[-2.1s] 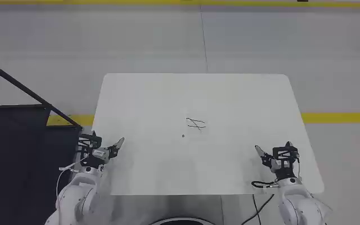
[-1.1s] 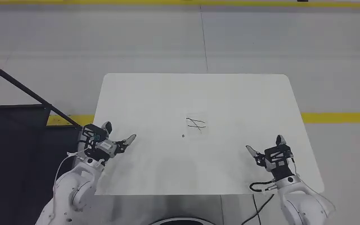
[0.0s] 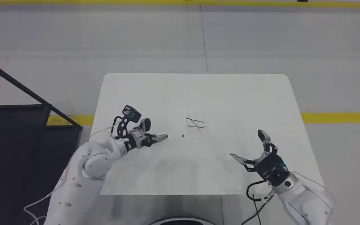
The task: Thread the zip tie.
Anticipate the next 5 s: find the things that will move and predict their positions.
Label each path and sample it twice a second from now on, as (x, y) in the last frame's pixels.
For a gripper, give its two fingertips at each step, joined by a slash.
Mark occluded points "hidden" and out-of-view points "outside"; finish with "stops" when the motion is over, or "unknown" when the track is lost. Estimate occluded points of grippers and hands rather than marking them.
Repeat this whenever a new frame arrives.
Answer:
black zip tie: (196, 120) (196, 120) (196, 120) (196, 120) (196, 120) (196, 120) (196, 120) (195, 120) (192, 119) (187, 128) (181, 133)
robot's left gripper: (147, 121)/(167, 137) (163, 124)/(183, 132) (164, 122)/(184, 122) (173, 119)/(189, 115) (180, 117)/(190, 114) (184, 117)/(191, 115) (186, 117)/(191, 116) (188, 116)/(188, 116) (188, 115)/(188, 115) (180, 123)/(180, 123) (172, 128)/(172, 128)
robot's right gripper: (229, 156)/(261, 129) (232, 160)/(266, 133) (232, 160)/(266, 133) (232, 160)/(266, 133) (232, 160)/(266, 133) (232, 160)/(266, 133) (232, 160)/(266, 133) (232, 160)/(266, 133) (232, 160)/(266, 133) (224, 165)/(255, 135) (211, 173)/(237, 142)

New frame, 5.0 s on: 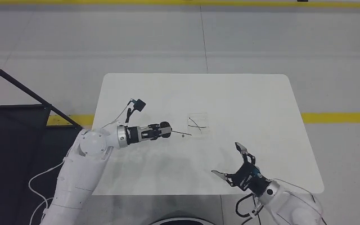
black zip tie: (181, 133) (187, 139) (193, 145) (195, 148) (194, 146) (195, 144) (196, 142) stops
robot's left gripper: (172, 128)/(172, 128) (185, 138)/(185, 138) (188, 141)/(188, 141) (188, 142)/(188, 142) (188, 141)/(188, 141) (178, 134)/(182, 139) (180, 136)/(184, 140) (184, 135)/(191, 143) (191, 134)/(195, 137) (193, 133)/(194, 134) (192, 133)/(193, 133)
robot's right gripper: (211, 173)/(237, 142) (195, 170)/(216, 138) (193, 166)/(213, 135) (193, 152)/(199, 143) (196, 147)/(196, 147) (199, 143)/(199, 143) (198, 143)/(199, 142) (197, 140)/(197, 140) (195, 140)/(195, 140) (196, 140)/(196, 139) (189, 147)/(203, 133)

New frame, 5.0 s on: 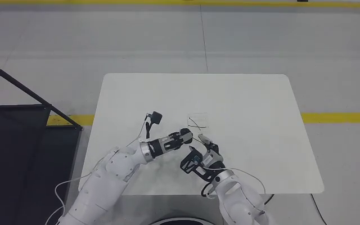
black zip tie: (195, 139) (194, 144) (193, 147) (193, 152) (193, 154) (193, 153) stops
robot's left gripper: (192, 133)/(193, 133) (192, 138)/(192, 138) (193, 141)/(193, 141) (195, 150)/(195, 150) (195, 150)/(195, 150) (195, 149)/(195, 149) stops
robot's right gripper: (189, 147)/(203, 133) (190, 168)/(213, 136) (191, 172)/(211, 139) (195, 174)/(212, 141) (191, 163)/(199, 147) (194, 155)/(194, 155) (191, 162)/(196, 149) (191, 172)/(204, 141) (192, 173)/(205, 141) (192, 170)/(207, 140) (192, 169)/(207, 139)

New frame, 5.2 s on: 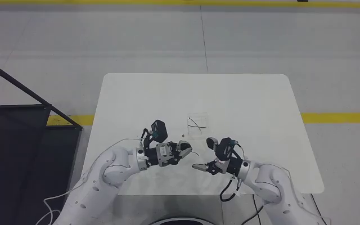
black zip tie: (191, 151) (190, 150) (189, 149) (189, 149) (189, 149) (190, 148) (190, 148) (191, 147) (191, 144) stops
robot's left gripper: (192, 147)/(192, 147) (190, 145)/(190, 145) (190, 145)/(190, 145) (190, 145)/(190, 145) (190, 145)/(190, 145) (190, 144)/(190, 145) (181, 133)/(191, 161) (183, 134)/(192, 158) (187, 138)/(192, 152) (187, 139)/(192, 151) (177, 127)/(190, 154)
robot's right gripper: (193, 168)/(208, 139) (191, 166)/(206, 139) (188, 160)/(200, 139) (188, 156)/(195, 143) (189, 153)/(193, 146) (191, 150)/(191, 149) (192, 148)/(192, 147) (190, 153)/(190, 153) (190, 147)/(190, 147) (191, 145)/(191, 145) (193, 144)/(193, 144)

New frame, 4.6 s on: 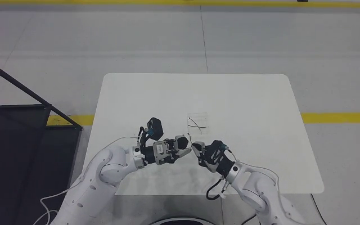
black zip tie: (191, 142) (192, 142) (192, 142) (193, 142) (193, 141) (193, 140) (192, 142) (192, 148) (191, 152) (191, 149) (192, 143)
robot's left gripper: (187, 139)/(192, 151) (187, 136)/(187, 136) (187, 130)/(195, 140) (191, 131)/(196, 138) (193, 135)/(193, 135) (193, 134)/(193, 134) (192, 136)/(192, 136) (192, 144)/(192, 145) (191, 146)/(191, 146) (191, 146)/(191, 147) (185, 131)/(190, 153)
robot's right gripper: (191, 145)/(191, 145) (193, 145)/(193, 144) (192, 144)/(192, 144) (193, 143)/(193, 143) (194, 141)/(194, 141) (193, 142)/(195, 140) (192, 164)/(208, 137) (200, 172)/(201, 143) (193, 167)/(193, 148) (191, 157)/(191, 157) (195, 149)/(195, 149)

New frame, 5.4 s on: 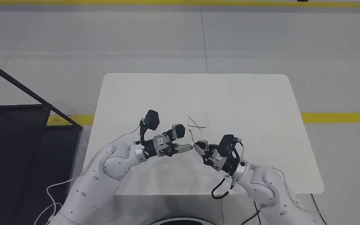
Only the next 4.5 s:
black zip tie: (193, 139) (192, 139) (192, 140) (192, 140) (192, 139) (193, 139) (190, 138) (183, 135) (171, 131) (156, 130)
robot's left gripper: (182, 126)/(191, 149) (192, 133)/(195, 138) (193, 135)/(193, 135) (192, 132)/(195, 137) (193, 134)/(193, 135) (194, 135)/(194, 135) (193, 134)/(193, 135) (181, 129)/(181, 129) (174, 126)/(174, 126) (157, 127)/(158, 128)
robot's right gripper: (193, 144)/(193, 144) (192, 146)/(192, 145) (193, 144)/(193, 144) (193, 144)/(193, 144) (194, 143)/(194, 143) (194, 142)/(194, 142) (194, 142)/(194, 142) (194, 157)/(212, 136) (188, 155)/(211, 132) (179, 143)/(208, 123)

